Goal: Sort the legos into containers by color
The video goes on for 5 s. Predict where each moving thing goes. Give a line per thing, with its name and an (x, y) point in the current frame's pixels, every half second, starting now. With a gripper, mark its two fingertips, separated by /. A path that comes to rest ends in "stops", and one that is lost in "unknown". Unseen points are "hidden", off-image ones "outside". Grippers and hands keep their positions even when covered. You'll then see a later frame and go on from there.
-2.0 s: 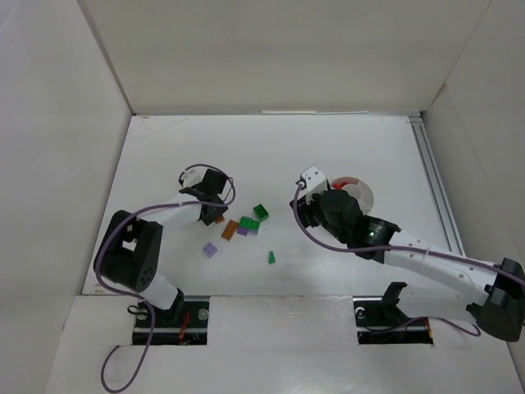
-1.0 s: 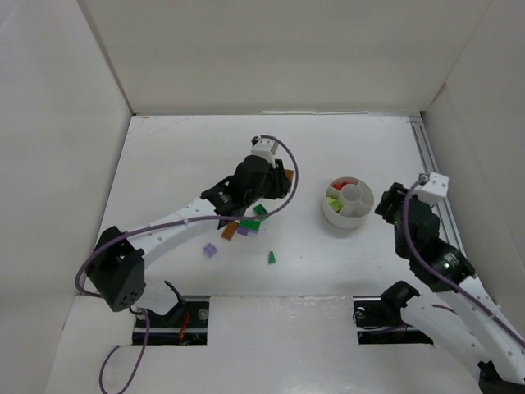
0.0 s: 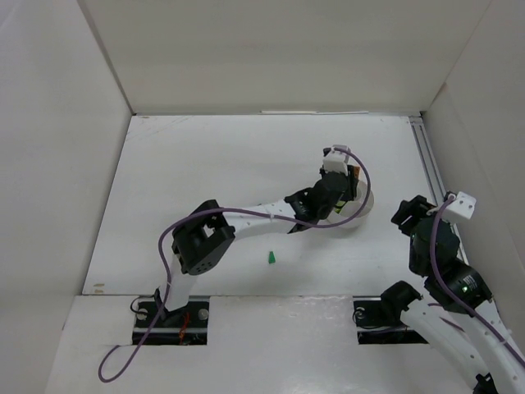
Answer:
robot's left gripper: (348, 178)/(355, 179) (347, 182)/(354, 183) (346, 185)/(359, 187) (317, 177)/(348, 179) (207, 218)/(232, 201) (183, 240)/(202, 220) (180, 241)/(197, 222) (180, 241)/(195, 223) (177, 242)/(189, 225) stops
robot's right gripper: (404, 200)/(423, 209) (406, 201)/(425, 210) (405, 202)/(424, 211) (394, 197)/(418, 205) (292, 208)/(315, 193) (228, 240)/(250, 230) (216, 240)/(238, 237) (213, 236)/(237, 235) (214, 231)/(237, 231) (226, 224)/(235, 224) (234, 216)/(243, 214)

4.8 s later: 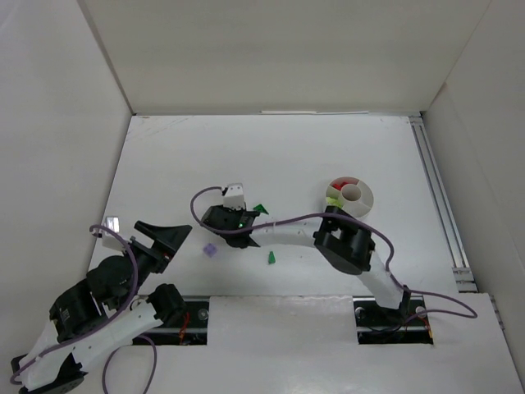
robot's left gripper: (178, 242)/(190, 226) (180, 242)/(196, 224) (188, 236)/(207, 217) (202, 230)/(224, 213) (215, 228)/(240, 214) (217, 228)/(242, 214) (206, 252)/(230, 235) (205, 257)/(227, 237) (205, 257)/(227, 237) (212, 233)/(238, 219) (224, 207)/(251, 198)
robot's right gripper: (231, 223)/(240, 222) (248, 187)/(258, 184) (344, 173)/(354, 173) (353, 176)/(363, 176) (349, 182)/(361, 182) (334, 186)/(355, 182) (274, 247)/(291, 233) (259, 262)/(272, 252) (270, 260)/(275, 257) (308, 212)/(313, 211) (369, 195)/(374, 196)

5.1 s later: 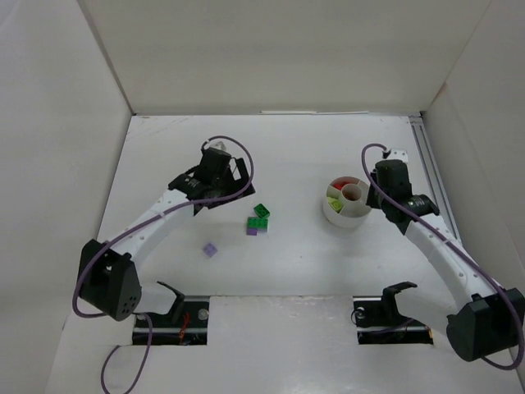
square green lego: (261, 212) (261, 212) (261, 212) (261, 212) (261, 212) (261, 212) (261, 211) (271, 203) hidden hidden hidden
robot's left gripper: (226, 199)/(253, 190) (230, 190)/(257, 183) (231, 190)/(258, 184) (232, 194)/(259, 187) (240, 203)/(265, 199) (244, 208)/(266, 201) (253, 210)/(263, 205) (268, 195)/(276, 193) (330, 174)/(339, 174) (343, 183)/(352, 182) (338, 189)/(348, 187)
robot's right gripper: (372, 195)/(377, 196) (366, 191)/(371, 191) (364, 198)/(369, 198) (353, 204)/(368, 202) (340, 203)/(355, 198) (343, 203)/(360, 198) (345, 204)/(362, 200) (361, 200)/(382, 199) (418, 203)/(448, 223) stops

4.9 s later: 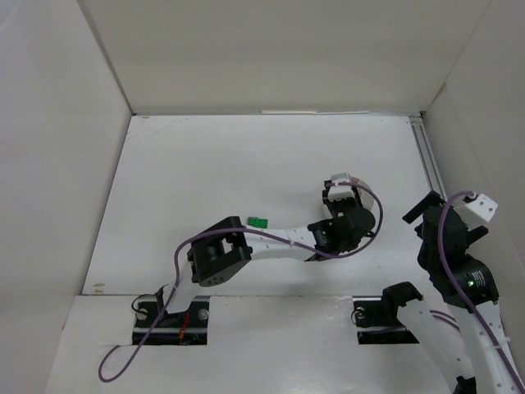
square green lego: hidden hidden hidden hidden hidden (340, 206) hidden hidden hidden (362, 209) (362, 209)
robot's left gripper: (339, 187)/(349, 186) (335, 197)/(344, 194) (336, 201)/(345, 198) (328, 204)/(354, 196) (315, 182)/(348, 172) (253, 180)/(281, 167) (243, 199)/(271, 185) (237, 204)/(265, 190) (238, 205)/(265, 190) (239, 205)/(266, 190) (242, 207)/(269, 194)
robot's right gripper: (421, 206)/(450, 227) (420, 206)/(450, 227) (418, 205)/(448, 226) (416, 204)/(446, 223) (416, 205)/(447, 223) (338, 202)/(368, 199) (331, 198)/(356, 206) (333, 200)/(350, 208) (338, 199)/(351, 206) (363, 194)/(377, 200) (355, 190)/(381, 198)

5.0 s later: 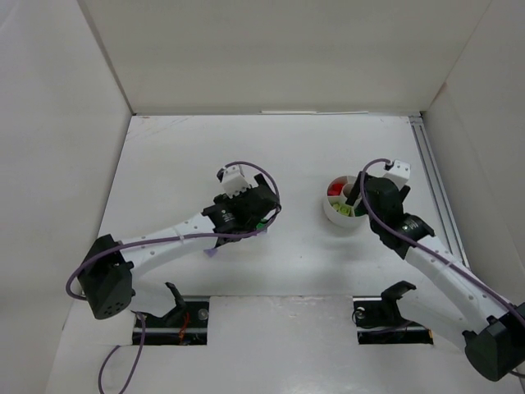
long green lego: (258, 222) hidden hidden hidden hidden hidden hidden hidden (310, 189) (313, 193) (316, 194)
dark purple lego: (252, 230) hidden hidden hidden (284, 183) hidden hidden hidden (317, 186) (320, 191) (322, 197)
lavender lego: (262, 229) hidden hidden hidden hidden hidden hidden hidden (319, 193) (321, 197) (324, 198)
robot's left gripper: (242, 207)/(269, 194) (247, 224)/(276, 220) (245, 228)/(267, 224) (253, 219)/(272, 216) (272, 190)/(290, 190) (269, 215)/(287, 214) (291, 202)/(303, 203) (303, 185)/(314, 185) (309, 193)/(318, 196) (312, 196)/(320, 200) (315, 197)/(323, 201)
robot's right gripper: (355, 190)/(381, 198) (343, 194)/(371, 193) (343, 196)/(370, 195) (333, 202)/(359, 195) (317, 215)/(335, 196) (321, 215)/(341, 198) (315, 223)/(330, 200) (304, 216)/(320, 196) (311, 209)/(327, 183) (308, 208)/(322, 183) (310, 207)/(321, 185)

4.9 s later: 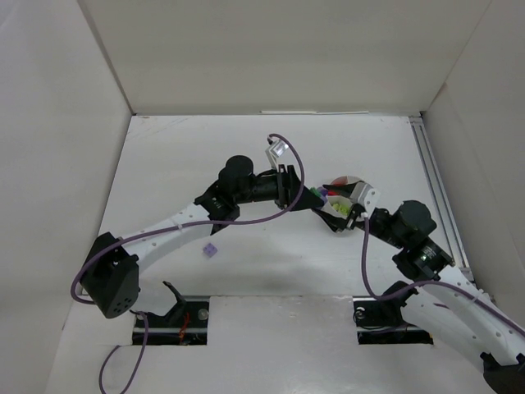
long green lego: (316, 194) (315, 192) (312, 190) (308, 189) hidden hidden hidden hidden hidden hidden (336, 173)
dark purple lego: (322, 192) (321, 242) (325, 272) (329, 276) stops
lavender lego: (324, 199) (323, 197) (323, 197) (328, 197) (345, 196) hidden hidden hidden hidden hidden hidden
robot's left gripper: (315, 197)/(323, 201) (315, 194)/(322, 197) (315, 193)/(322, 197) (307, 190)/(315, 192) (291, 188)/(306, 187) (283, 189)/(299, 189) (283, 180)/(299, 181) (293, 174)/(309, 176) (296, 174)/(311, 177) (298, 177)/(313, 180) (327, 175)/(340, 180)
robot's right gripper: (310, 207)/(321, 186) (316, 202)/(322, 191) (315, 202)/(322, 192) (322, 203)/(329, 194) (344, 202)/(354, 199) (370, 195)/(380, 194) (369, 191)/(379, 190) (364, 186)/(374, 184) (364, 184)/(373, 183) (361, 183)/(376, 180) (364, 182)/(385, 178)

